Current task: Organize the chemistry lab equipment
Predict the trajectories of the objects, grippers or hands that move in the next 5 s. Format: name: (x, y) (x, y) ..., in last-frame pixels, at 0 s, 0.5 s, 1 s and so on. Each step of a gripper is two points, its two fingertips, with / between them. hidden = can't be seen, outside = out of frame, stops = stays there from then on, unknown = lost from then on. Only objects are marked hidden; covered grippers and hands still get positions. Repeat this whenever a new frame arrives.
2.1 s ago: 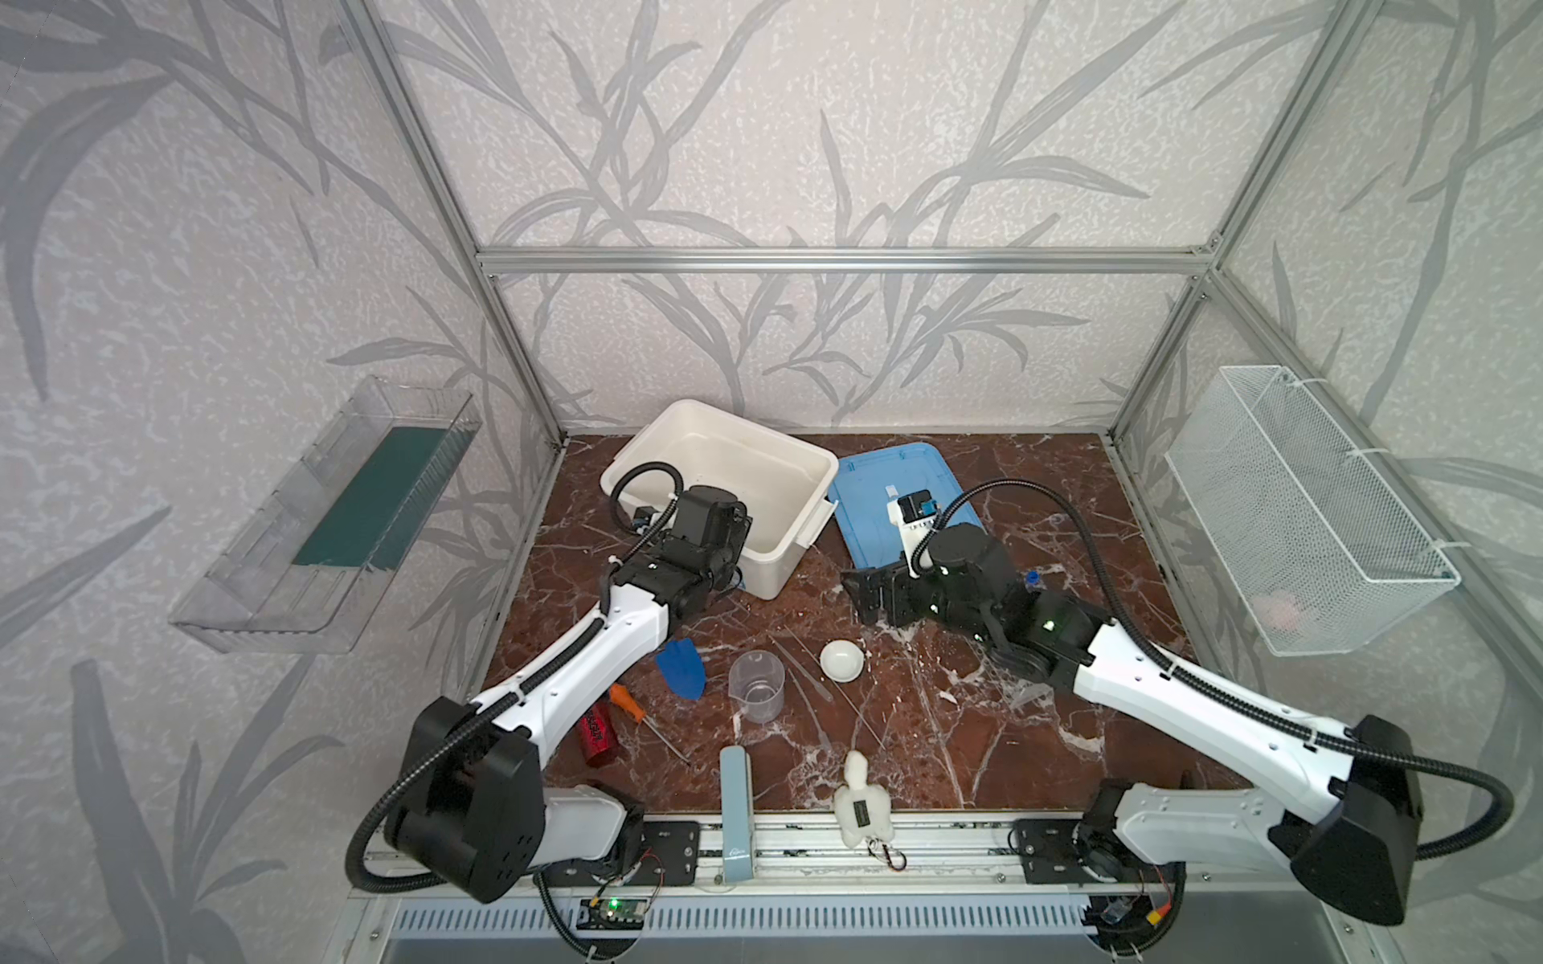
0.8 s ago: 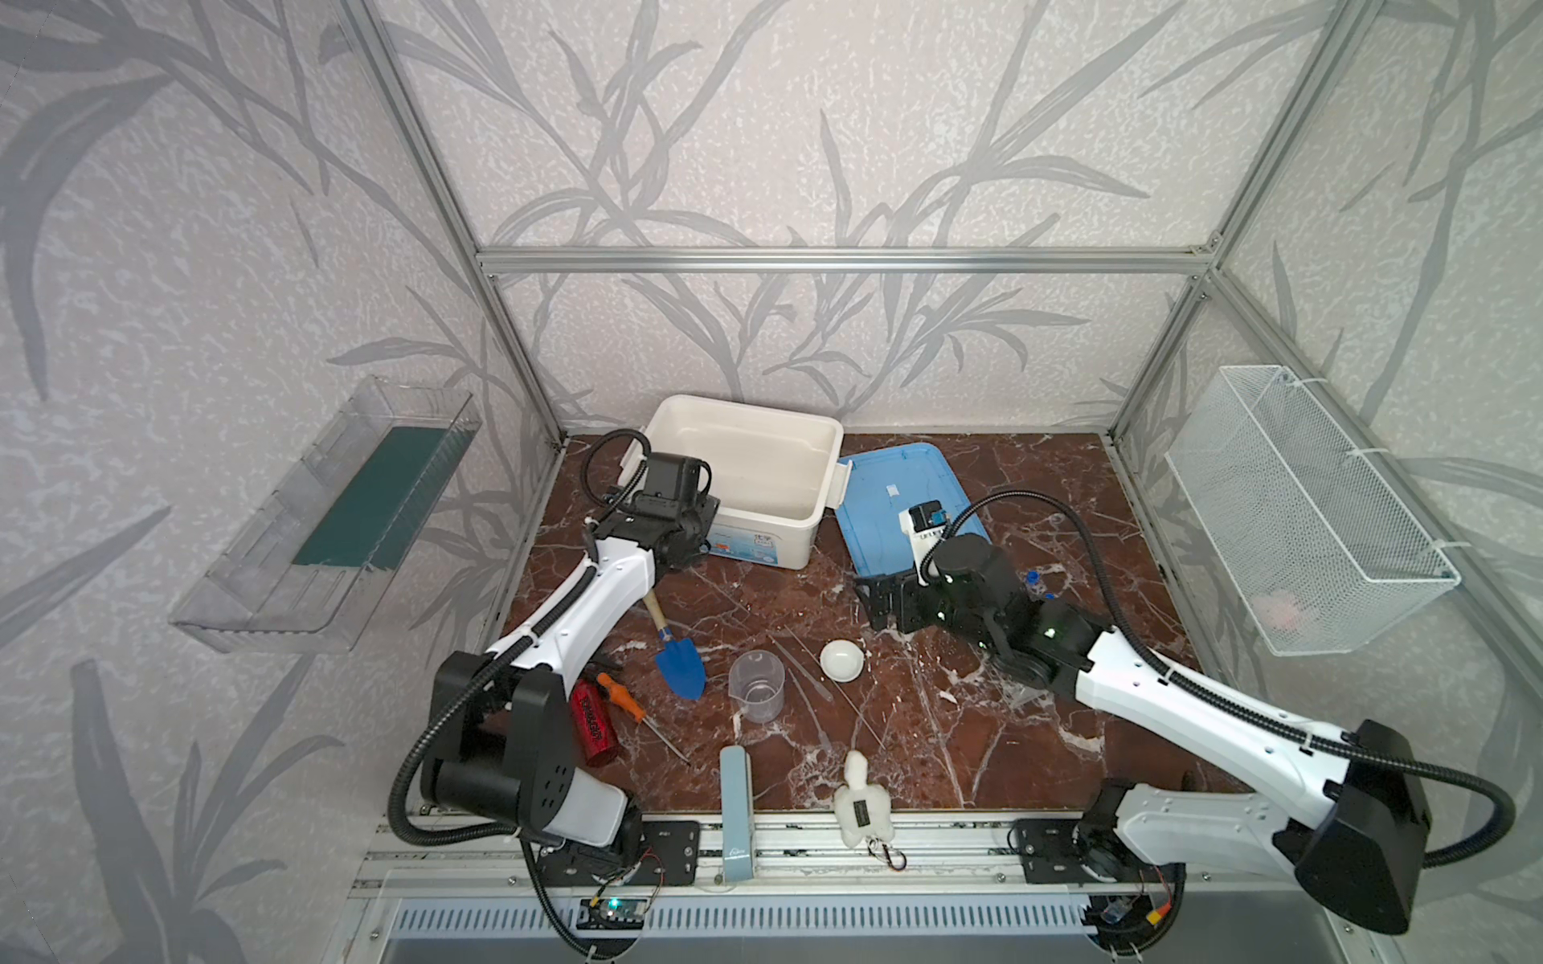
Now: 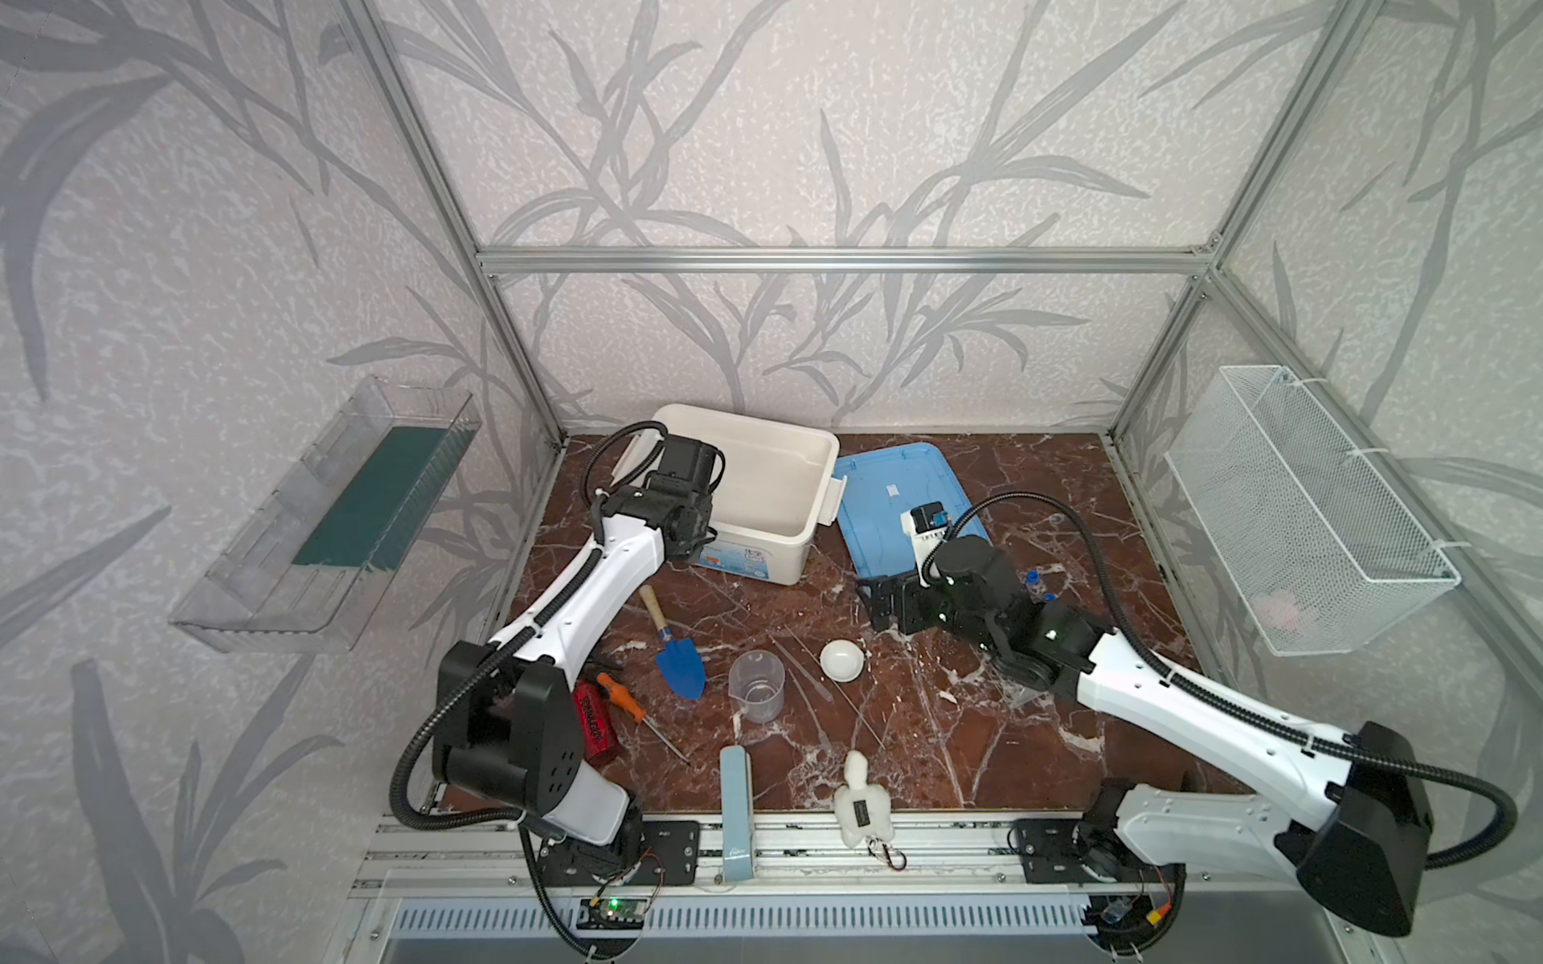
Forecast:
clear beaker: (757, 684) (757, 684) (757, 684) (757, 684) (757, 684) (757, 684) (757, 684) (757, 684) (756, 679) (752, 599) (738, 510)
robot's left gripper: (687, 531)/(690, 516) (702, 542)/(703, 528) (752, 540)/(757, 520) (742, 551)/(779, 502) (735, 580)/(798, 580) (722, 653)/(783, 659) (728, 672)/(788, 683) (725, 676)/(780, 690) (731, 674)/(779, 684) (736, 606)/(782, 611) (697, 452)/(742, 447)
robot's right gripper: (858, 582)/(916, 566) (859, 584)/(917, 568) (860, 584)/(918, 567) (871, 583)/(930, 565) (884, 618)/(935, 584) (872, 640)/(919, 607) (863, 641)/(910, 609) (855, 651)/(902, 617) (853, 649)/(901, 615) (843, 632)/(892, 603) (796, 556)/(846, 531)

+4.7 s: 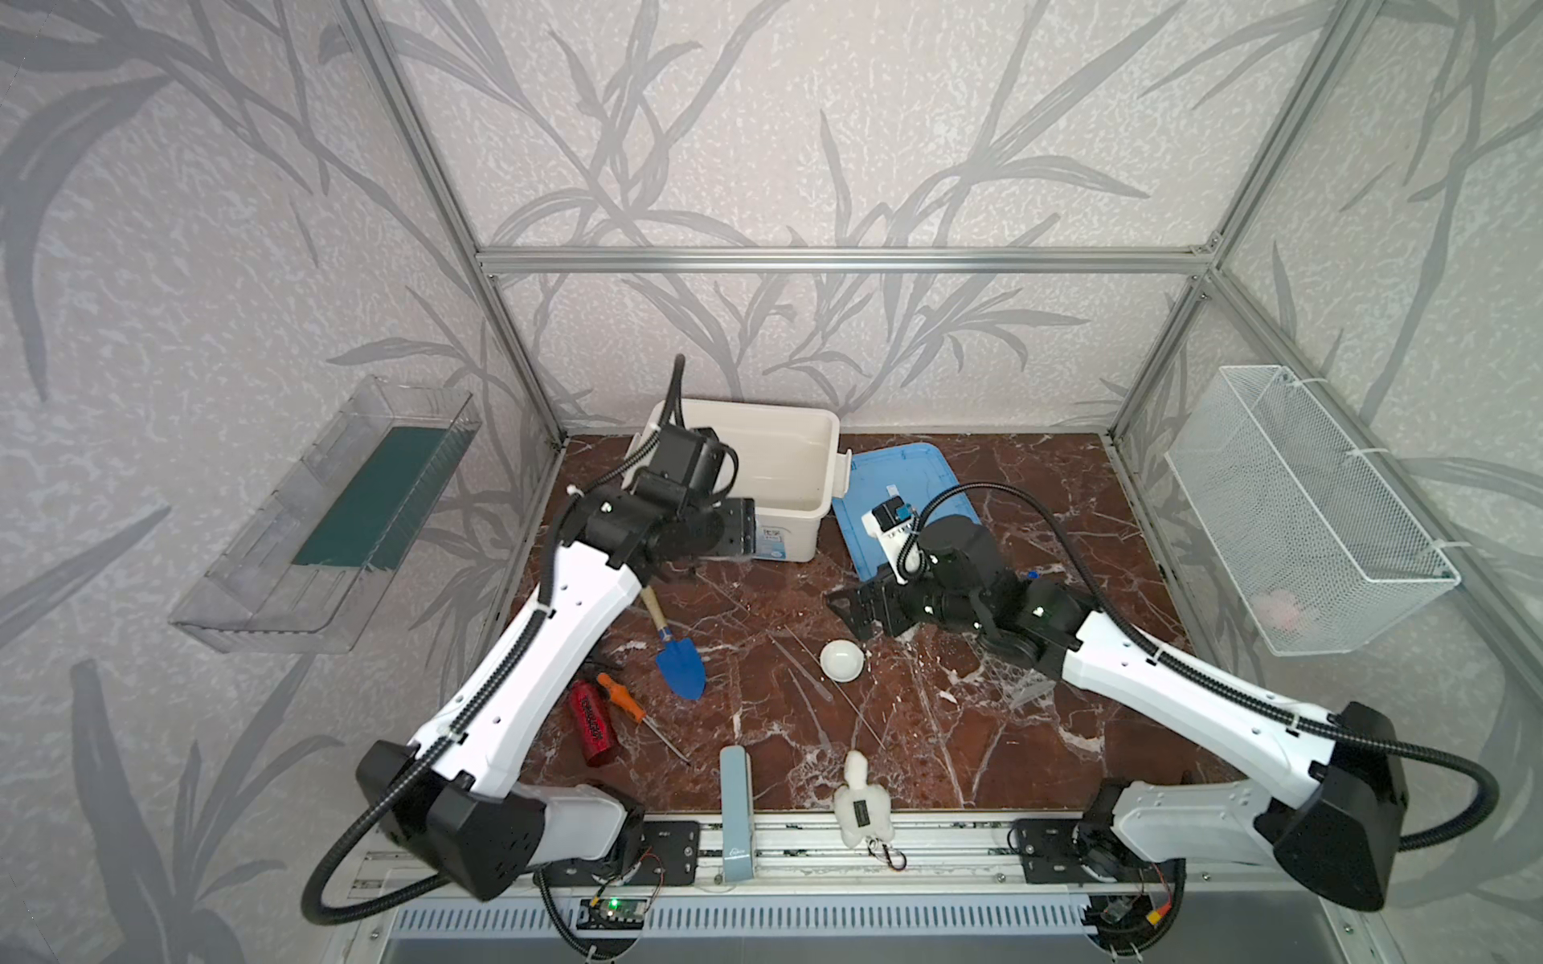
clear beaker: (750, 533) (727, 490) (714, 465) hidden (692, 482) hidden hidden (694, 487) hidden hidden (694, 487)
robot's left gripper: (708, 531)/(755, 529) (693, 451)/(734, 446) (680, 487)/(719, 482) (679, 499)/(718, 489) (674, 484)/(712, 477) (673, 495)/(710, 487) (674, 499)/(716, 490) (668, 489)/(720, 476) (674, 426)/(734, 414) (705, 478)/(771, 483) (778, 610)/(830, 632)
robot's right gripper: (827, 602)/(876, 574) (794, 560)/(844, 535) (801, 572)/(853, 548) (804, 575)/(855, 551) (771, 540)/(824, 514) (741, 540)/(794, 514) (742, 547)/(794, 521) (746, 550)/(798, 525) (782, 556)/(835, 528) (867, 617)/(921, 587) (905, 653)/(960, 628)

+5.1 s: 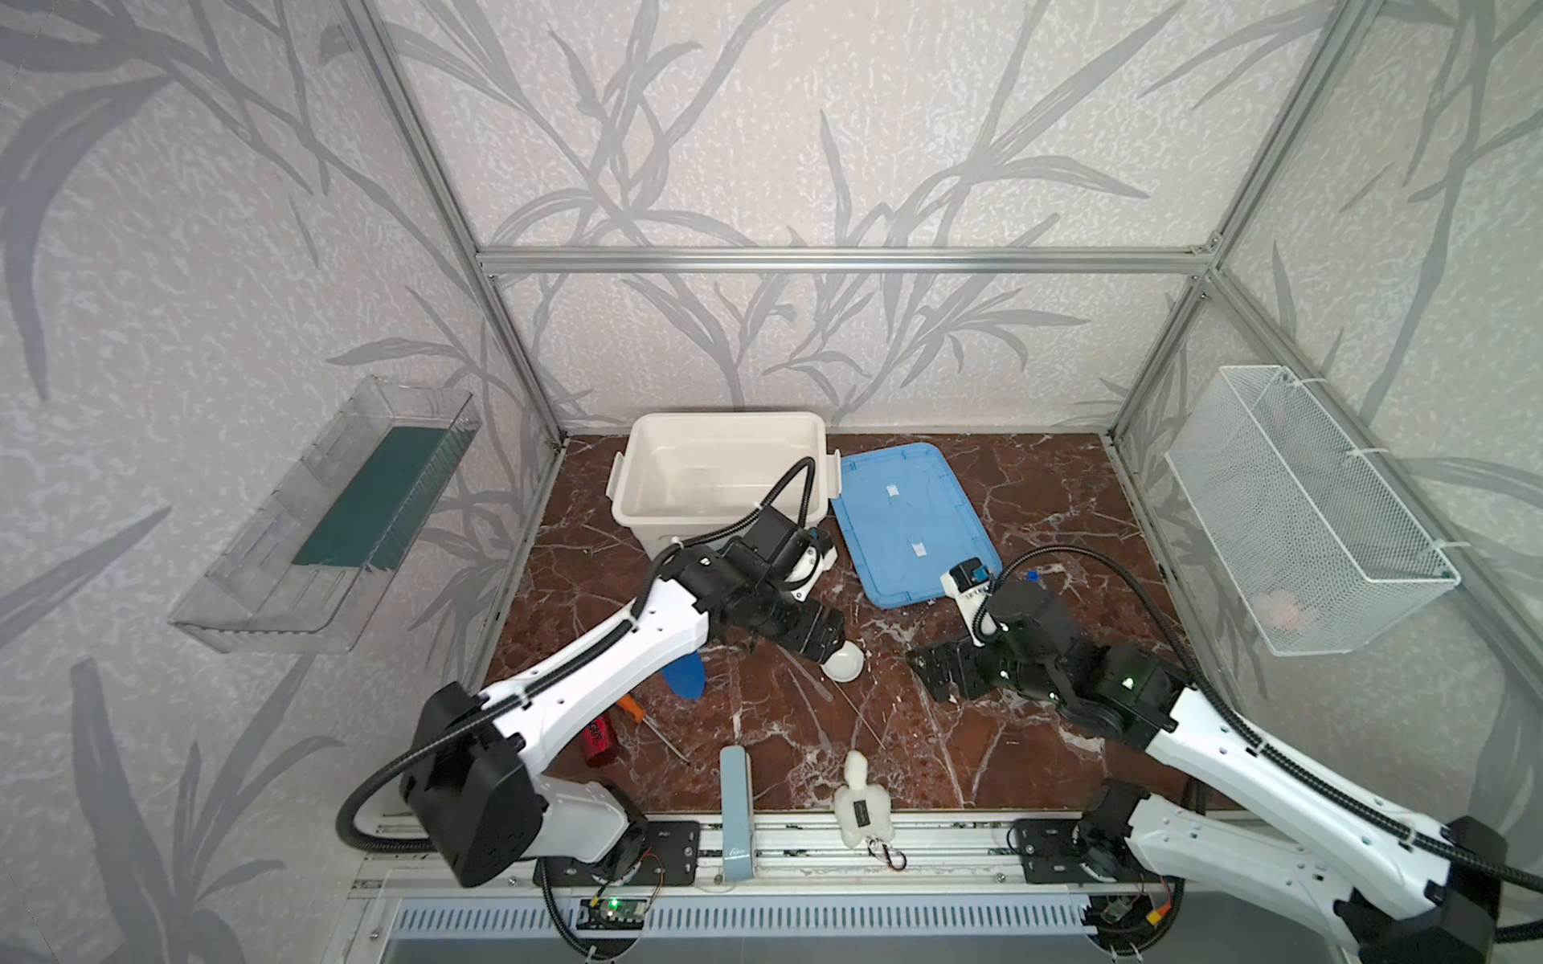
robot's left gripper: (790, 619)/(841, 642) (813, 648)/(858, 670) (820, 646)/(863, 669) (820, 651)/(862, 674) (827, 649)/(868, 673) (824, 650)/(861, 673) (823, 647)/(855, 666) (797, 573)/(836, 585) (691, 490)/(730, 486) (675, 492)/(712, 489) (669, 508)/(705, 506)
robot's right gripper: (909, 657)/(963, 632) (915, 662)/(969, 639) (910, 662)/(965, 640) (909, 666)/(964, 644) (909, 667)/(963, 645) (910, 667)/(965, 646) (909, 664)/(965, 643) (880, 594)/(934, 569) (774, 508)/(826, 487) (744, 516)/(794, 498) (743, 520)/(792, 503)

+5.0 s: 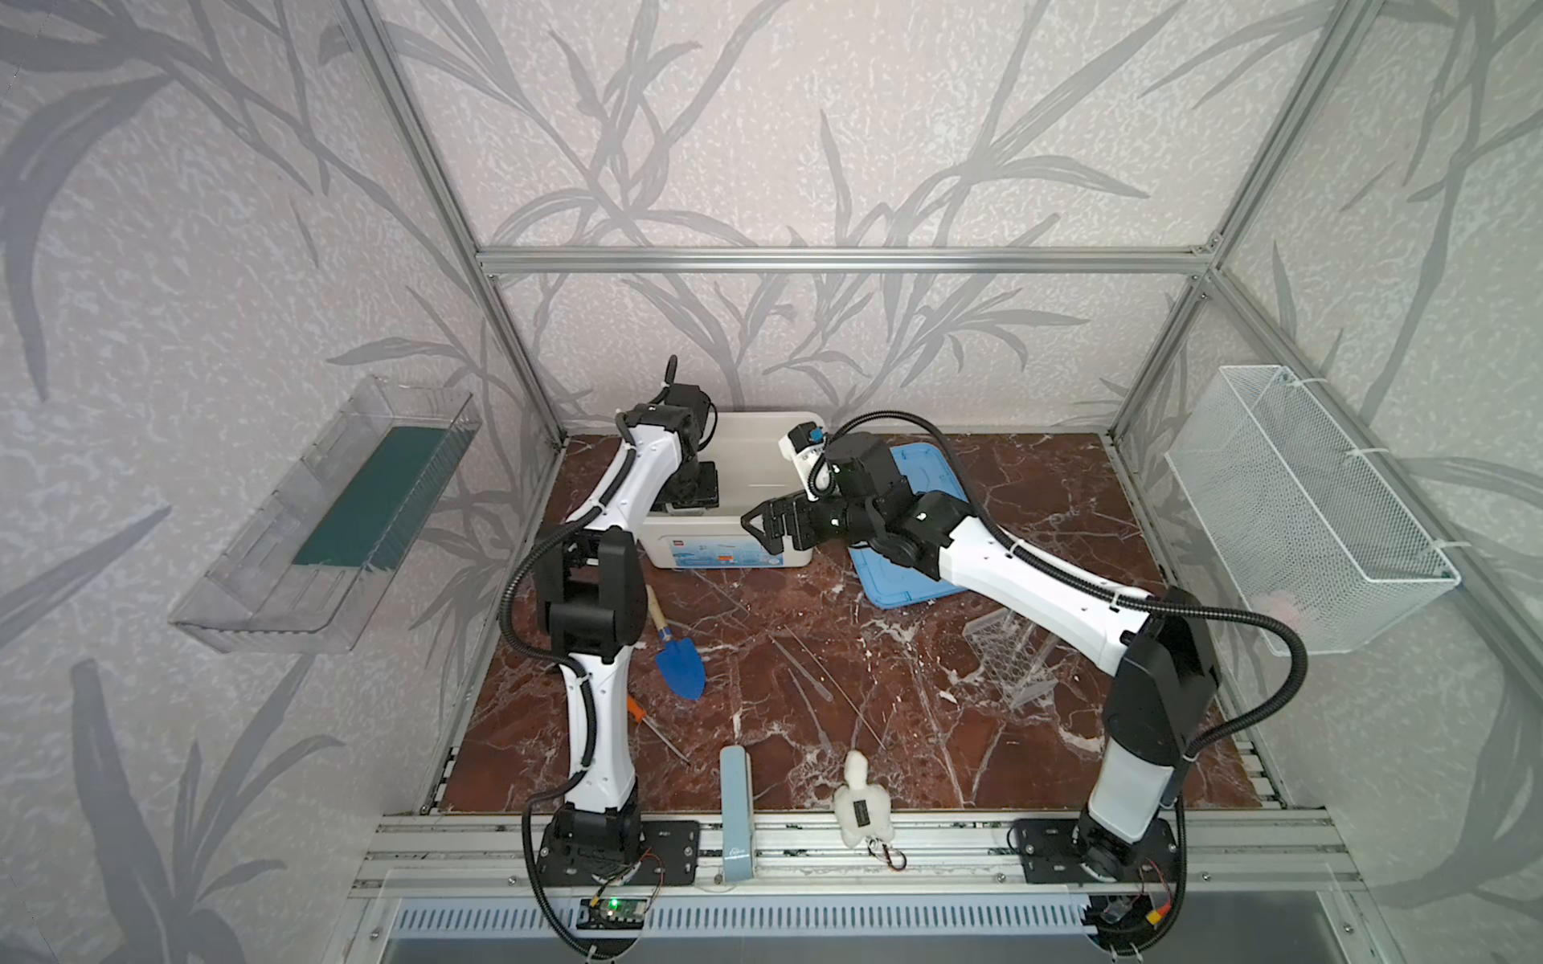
robot's left gripper: (669, 508)/(705, 506) (673, 519)/(707, 517) (677, 533)/(711, 531) (675, 526)/(709, 524) (667, 515)/(703, 512) (671, 537)/(705, 535) (673, 540)/(706, 539) (684, 544)/(716, 541) (675, 544)/(719, 539) (659, 479)/(712, 471) (707, 487)/(754, 478)
robot's right gripper: (743, 520)/(792, 503) (735, 529)/(782, 512) (729, 530)/(776, 513) (729, 532)/(776, 517) (729, 533)/(776, 518) (729, 534)/(777, 519) (730, 536)/(777, 521) (730, 536)/(777, 521) (730, 536)/(777, 521) (742, 522)/(790, 505) (855, 547)/(910, 528)

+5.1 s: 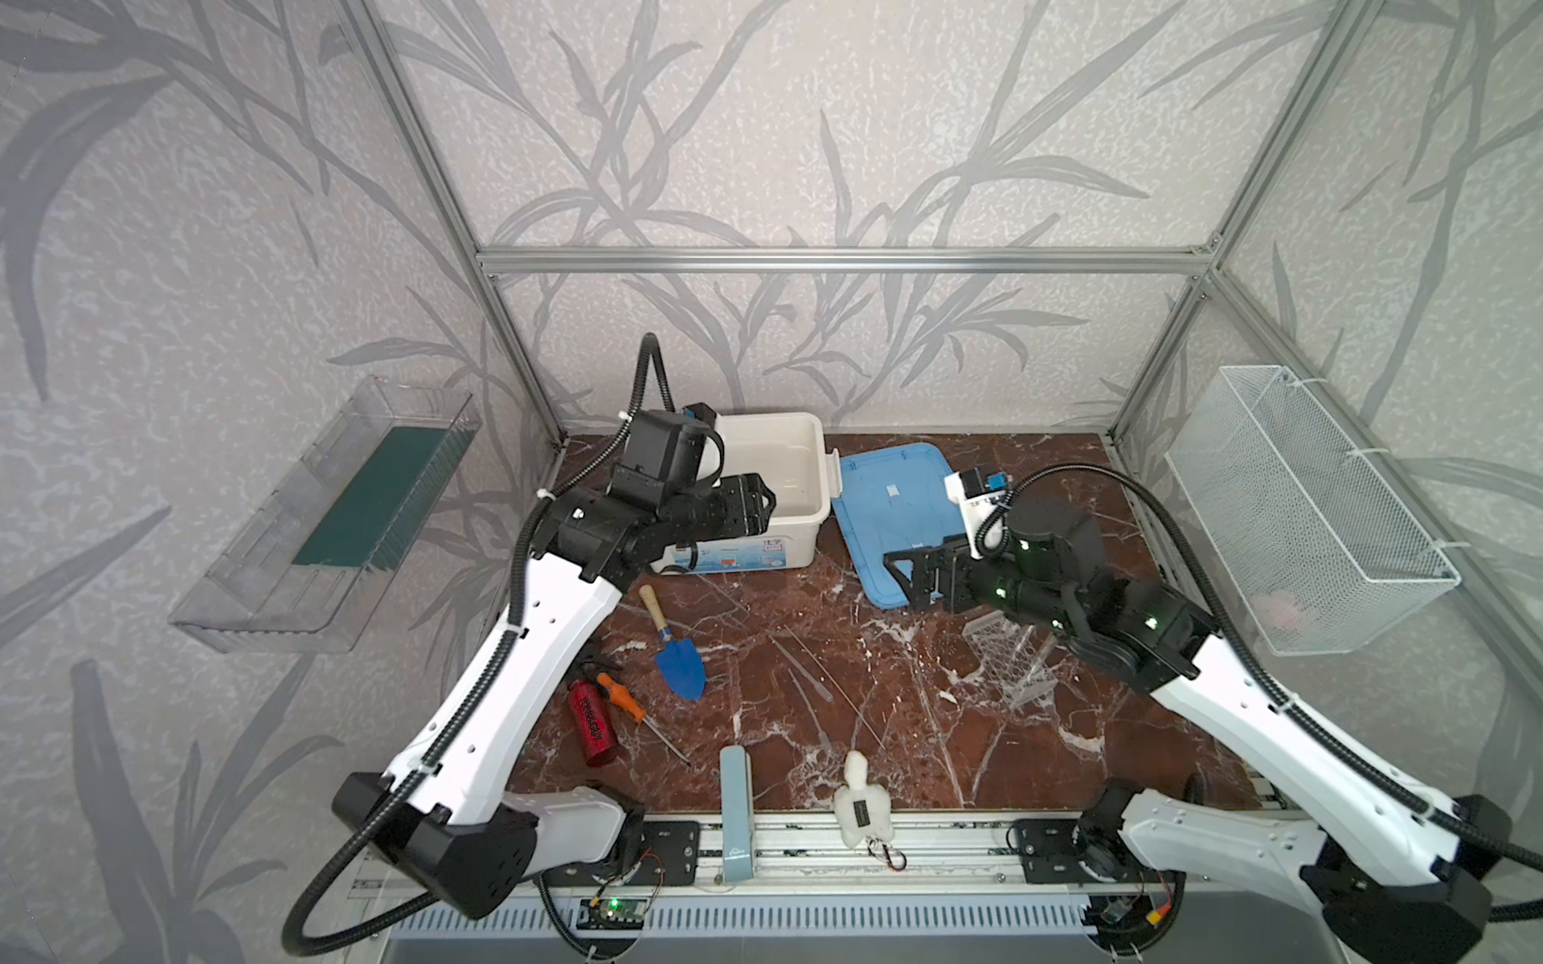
thin glass rod: (863, 701) (863, 701) (863, 701) (863, 701) (863, 701) (863, 701) (863, 701) (863, 701) (863, 701) (859, 685) (853, 664)
robot's left gripper: (727, 505)/(772, 498) (804, 634)/(836, 630) (823, 662)/(846, 653) (820, 669)/(838, 659) (819, 666)/(836, 657) (818, 668)/(834, 659) (828, 665)/(836, 660) (856, 644)/(863, 642) (863, 675)/(870, 675) (856, 672)/(857, 672) (859, 642)/(860, 642)
robot's right gripper: (884, 559)/(940, 543) (925, 634)/(982, 623) (921, 646)/(976, 638) (920, 648)/(975, 640) (920, 646)/(975, 638) (920, 649)/(975, 640) (920, 650)/(974, 642) (921, 648)/(977, 640) (925, 644)/(980, 637) (926, 645)/(981, 637) (935, 637)/(991, 629)

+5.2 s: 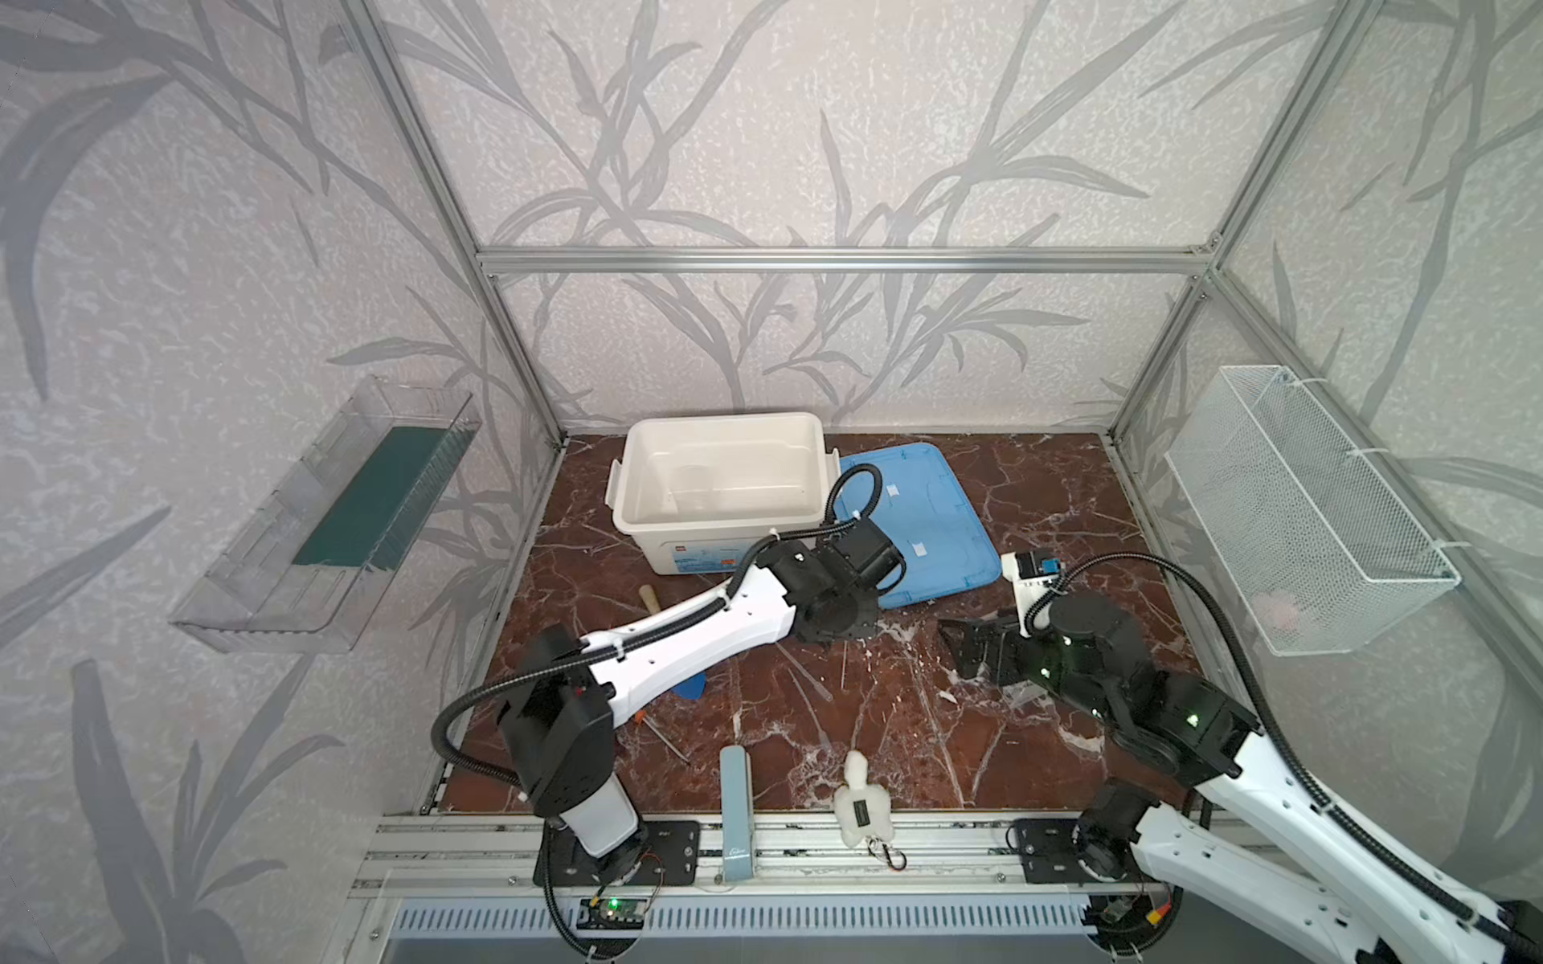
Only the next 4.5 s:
thin glass rod: (851, 656) (797, 509) hidden hidden hidden hidden hidden hidden hidden hidden
robot's left gripper: (847, 619)/(848, 619) (785, 506)/(785, 507) (731, 463)/(731, 464) (730, 492)/(730, 493) (720, 515)/(720, 516) (723, 515)/(723, 516) (726, 515)/(727, 516) (722, 510)/(723, 515) (719, 502)/(721, 513) (709, 460)/(718, 489)
robot's right gripper: (940, 623)/(998, 613) (921, 586)/(979, 572) (869, 530)/(923, 517) (847, 520)/(898, 512) (805, 512)/(850, 507) (785, 513)/(830, 507) (788, 520)/(832, 515) (789, 526)/(834, 520) (793, 530)/(838, 525) (810, 516)/(857, 508)

